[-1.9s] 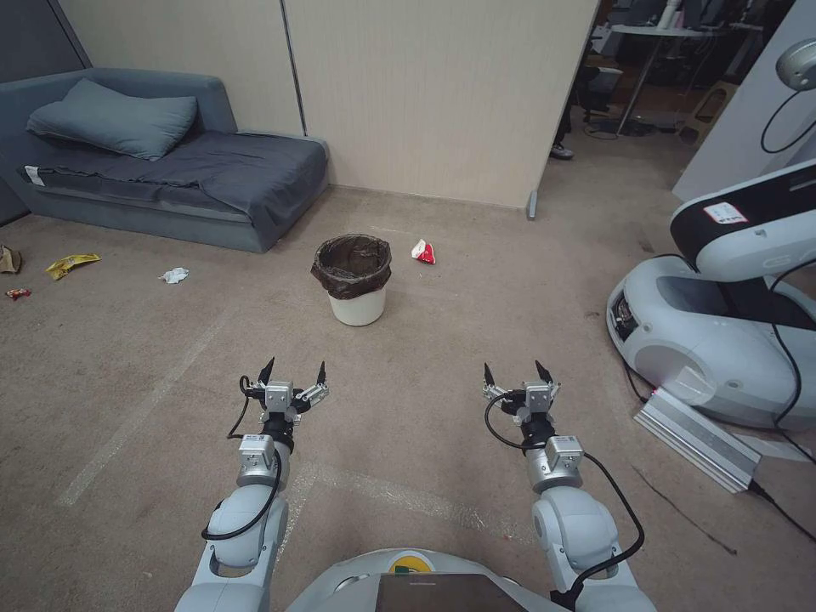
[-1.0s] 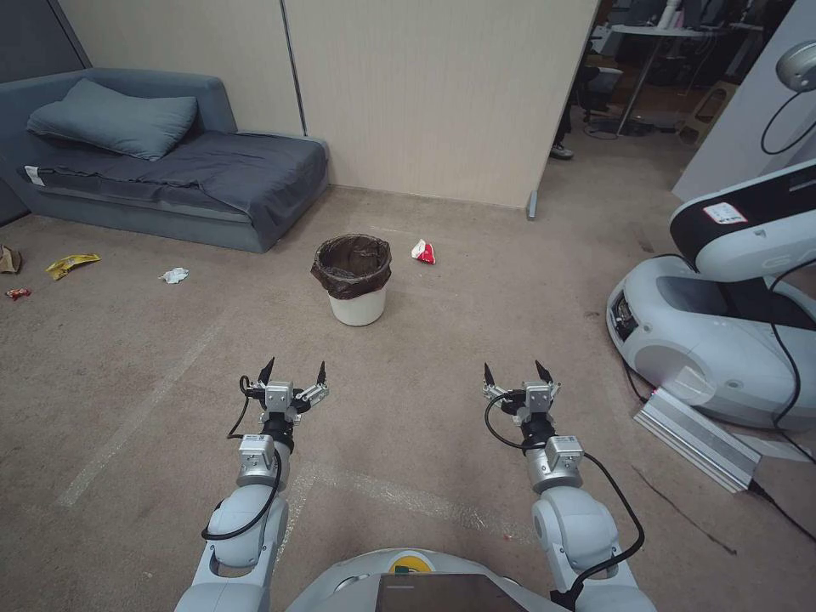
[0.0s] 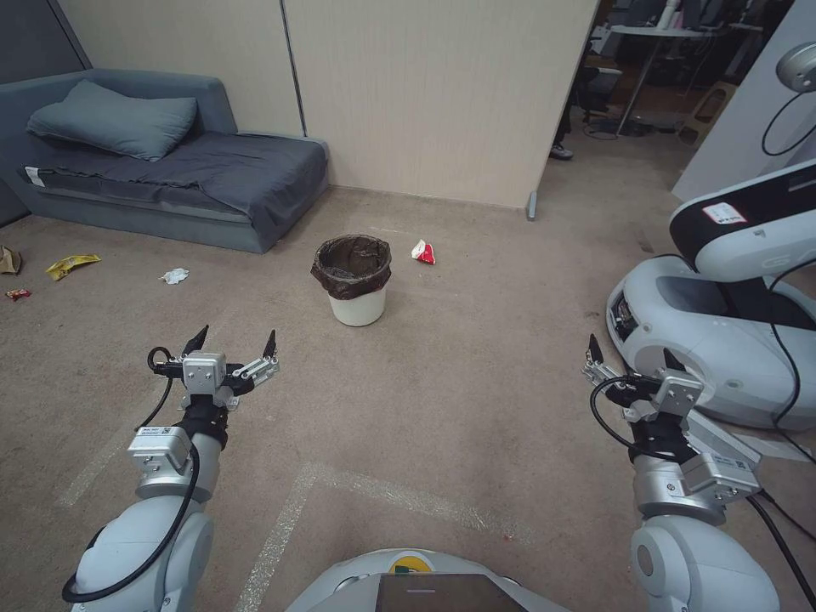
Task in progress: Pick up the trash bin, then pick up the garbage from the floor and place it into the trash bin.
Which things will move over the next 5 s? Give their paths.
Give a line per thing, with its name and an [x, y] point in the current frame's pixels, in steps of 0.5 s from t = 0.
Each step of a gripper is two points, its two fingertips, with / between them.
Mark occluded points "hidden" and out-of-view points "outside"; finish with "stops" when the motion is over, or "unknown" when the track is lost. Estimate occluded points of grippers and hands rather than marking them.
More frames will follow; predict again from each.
white trash bin with dark liner: [352, 278] [352, 278] [352, 278] [352, 278] [352, 280] [350, 291] [349, 303] [347, 316] [344, 336] [341, 356] [339, 375]
crushed red and white paper cup: [423, 252] [423, 252] [423, 252] [423, 252] [424, 255] [425, 262] [426, 271] [427, 279] [429, 292] [430, 305] [431, 317]
robot's left gripper: [208, 329]/[274, 331] [209, 347]/[275, 347] [215, 340]/[276, 340] [207, 359]/[271, 357] stops
robot's right gripper: [667, 352]/[596, 337] [659, 354]/[590, 340] [635, 354]/[570, 344] [625, 352]/[561, 342] [630, 355]/[566, 344] stops

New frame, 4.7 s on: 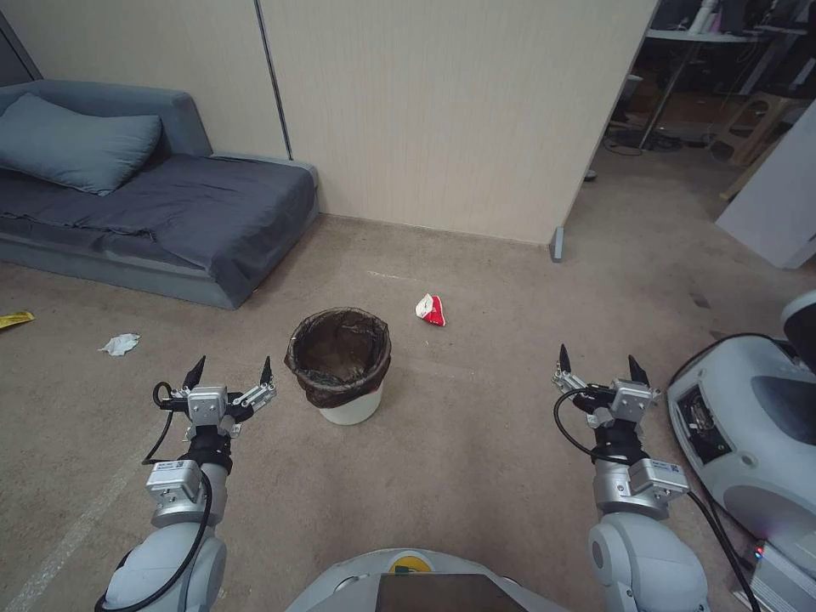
white trash bin with dark liner: [340, 363] [338, 383] [335, 402] [333, 417] stops
crushed red and white paper cup: [431, 310] [432, 321] [433, 333] [433, 342] stops
robot's left gripper: [205, 358]/[270, 356] [205, 357]/[269, 354] [208, 358]/[271, 355] [257, 378]/[310, 376] [288, 380]/[336, 383] [272, 386]/[320, 384] [264, 392]/[311, 389] [263, 399]/[310, 395] [263, 402]/[306, 397] [276, 401]/[294, 399] [284, 400]/[290, 399]
robot's right gripper: [630, 357]/[565, 346] [632, 357]/[567, 346] [631, 357]/[566, 345] [631, 358]/[566, 346] [639, 363]/[574, 348] [636, 366]/[572, 351] [629, 369]/[566, 354] stops

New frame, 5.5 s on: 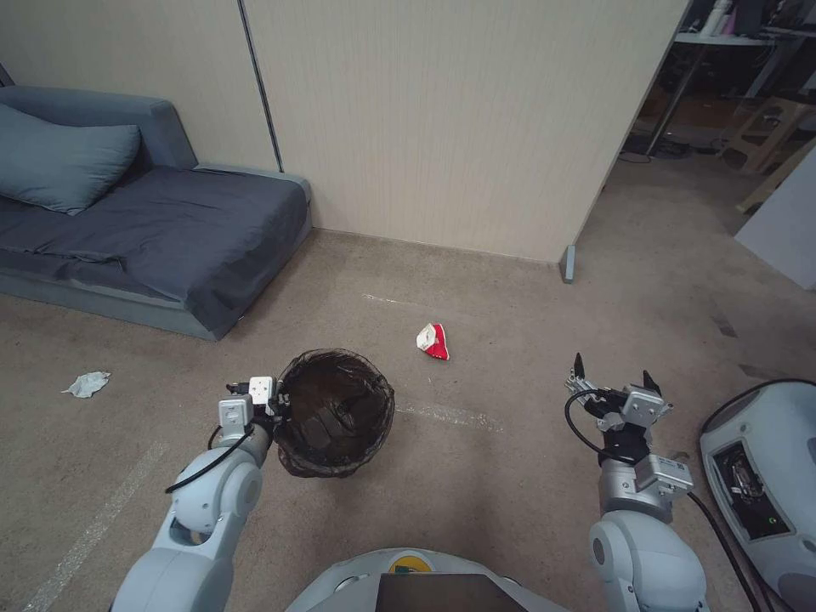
white trash bin with dark liner: [334, 413] [331, 392] [330, 395] [329, 397] [326, 399] [327, 399] [328, 399] [328, 398] [327, 398] [325, 401] [324, 406]
crushed red and white paper cup: [433, 342] [433, 342] [433, 342] [434, 347] [435, 353] [436, 365] [439, 380] [440, 396] [441, 405] stops
robot's left gripper: [287, 385]/[289, 385] [279, 361]/[280, 361] [277, 368]/[278, 368] [267, 372]/[269, 372] stops
robot's right gripper: [644, 373]/[580, 355] [649, 368]/[583, 350] [657, 364]/[589, 347] [660, 365]/[592, 348] [660, 366]/[592, 349] [659, 366]/[591, 350] [658, 367]/[590, 350] [657, 367]/[589, 351] [633, 363]/[570, 351] [577, 363]/[527, 360] [517, 376]/[479, 376]

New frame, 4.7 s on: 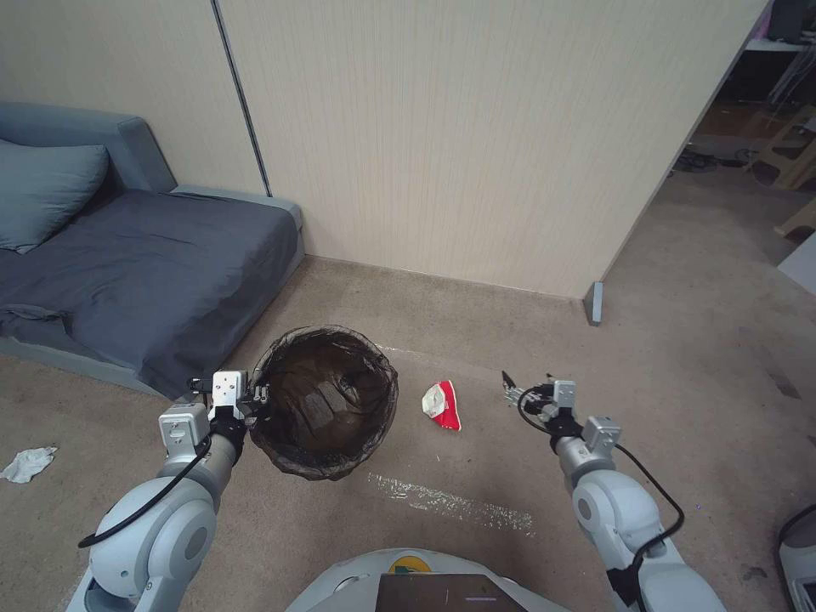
white trash bin with dark liner: [324, 403] [324, 408] [325, 413] stops
crushed red and white paper cup: [441, 405] [441, 405] [441, 405] [441, 405] [441, 405] [441, 405] [440, 404] [437, 400] [450, 348] [444, 310] [422, 288]
robot's right gripper: [553, 373]/[509, 370] [506, 376]/[470, 377] [473, 385]/[439, 384] [457, 397]/[423, 397] [453, 402]/[420, 401] [451, 403]/[422, 402] [439, 402]/[428, 402] [434, 402]/[434, 402] [446, 360]/[446, 360] [476, 298]/[476, 298] [427, 295]/[427, 295]

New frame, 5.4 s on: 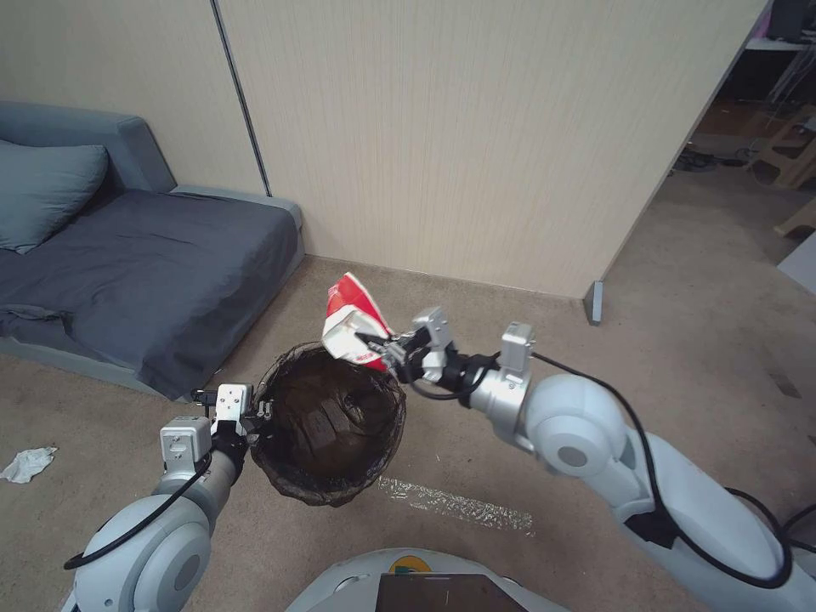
white trash bin with dark liner: [328, 423] [329, 419] [329, 415] [330, 411] [327, 407] [324, 402] [320, 395] stops
crushed red and white paper cup: [357, 324] [354, 356] [352, 388] [349, 419] [346, 419] [341, 413] [335, 405] stops
robot's left gripper: [274, 385]/[276, 385] [279, 381]/[281, 381] [280, 374]/[281, 374] [280, 372]/[281, 372] [277, 373]/[278, 373] [266, 364]/[267, 364] [264, 359]/[265, 359] stops
robot's right gripper: [365, 334]/[365, 334] [329, 385]/[329, 386] [337, 391]/[314, 413] [359, 350]/[317, 388] [471, 281]/[427, 301] [591, 312]/[530, 319] [605, 339]/[540, 340] [598, 340]/[534, 341] [588, 342]/[525, 342] stops

